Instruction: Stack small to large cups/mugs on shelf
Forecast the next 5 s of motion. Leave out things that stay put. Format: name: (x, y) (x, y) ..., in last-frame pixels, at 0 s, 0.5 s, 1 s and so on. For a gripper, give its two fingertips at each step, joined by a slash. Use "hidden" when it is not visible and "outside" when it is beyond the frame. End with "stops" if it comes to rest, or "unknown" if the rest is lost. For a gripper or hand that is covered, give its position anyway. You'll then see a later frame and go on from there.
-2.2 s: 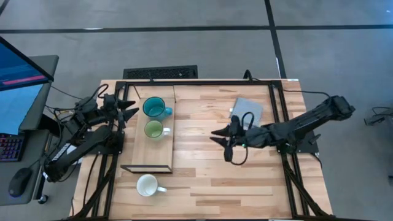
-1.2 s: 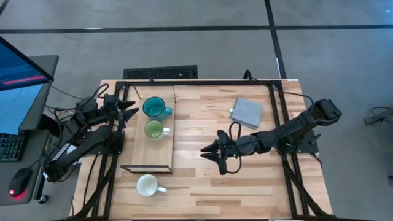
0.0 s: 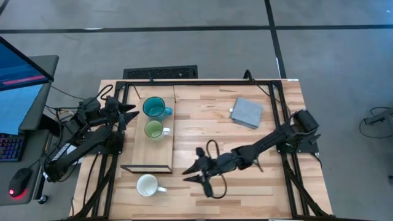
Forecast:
robot's right gripper: (184, 180)/(183, 174) (175, 190)/(175, 184) (175, 189)/(175, 183) (176, 188)/(176, 181) (176, 189)/(177, 182) (180, 185)/(181, 175) (179, 186)/(180, 176) (177, 183)/(178, 173) (175, 187)/(176, 177) stops

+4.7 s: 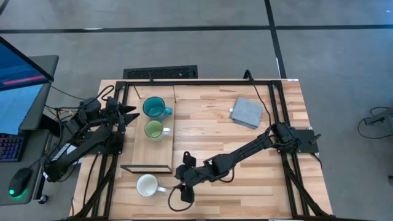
white mug: (149, 185) (149, 185) (149, 185) (149, 185) (149, 185) (149, 185) (149, 185) (149, 184) (152, 179) (157, 179) (162, 180)
robot's right gripper: (174, 187)/(175, 177) (173, 189)/(173, 178) (169, 195)/(169, 185) (167, 196)/(167, 185) (164, 196)/(164, 186) (162, 194)/(163, 184) (162, 192)/(163, 182) (163, 189)/(164, 185) (164, 188)/(164, 186) (166, 188)/(166, 186) (175, 190)/(175, 188)

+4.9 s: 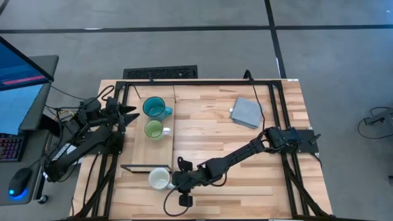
white mug: (160, 179) (171, 180) (176, 178) (184, 178) (189, 173) (188, 170) (188, 169) (188, 165) stops
robot's right gripper: (174, 189)/(174, 186) (183, 189)/(183, 187) (191, 189)/(191, 187) (198, 196)/(199, 194) (202, 186)/(203, 184) (204, 180)/(205, 177) (203, 180)/(205, 176) (203, 173)/(205, 169) (215, 161)/(217, 158) (227, 142)/(230, 138) (251, 126)/(251, 125)

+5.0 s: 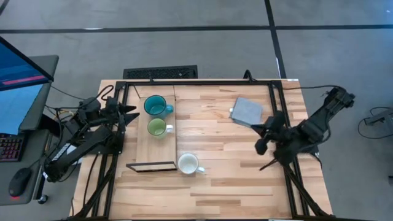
robot's right gripper: (251, 126)/(251, 125) (240, 133)/(240, 132) (219, 142)/(221, 138) (212, 141)/(215, 134) (210, 152)/(212, 142) (208, 170)/(209, 160) (203, 169)/(205, 159) (199, 173)/(202, 163) (202, 171)/(206, 162) (200, 174)/(203, 164) (198, 172)/(201, 162)

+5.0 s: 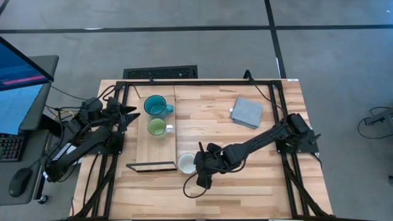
white mug: (189, 164) (189, 164) (189, 164) (189, 164) (189, 163) (189, 162) (191, 158) (189, 151) (184, 145) (178, 143) (172, 144)
robot's right gripper: (198, 172)/(201, 162) (198, 173)/(201, 163) (198, 174)/(201, 164) (198, 173)/(201, 163) (200, 170)/(201, 164) (201, 168)/(201, 166) (202, 165)/(203, 163) (202, 155)/(202, 153) (196, 150)/(196, 147) (190, 148)/(190, 146) (184, 149)/(184, 146)

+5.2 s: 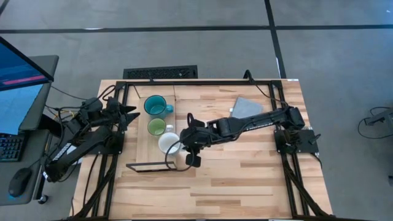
white mug: (170, 144) (165, 147) (159, 149) stops
robot's right gripper: (183, 148)/(183, 146) (177, 153)/(178, 151) (171, 154)/(171, 152) (169, 152)/(169, 150) (167, 153)/(167, 150) (167, 153)/(167, 151) (164, 155)/(165, 153) (166, 154)/(166, 152) (168, 154)/(169, 151) stops

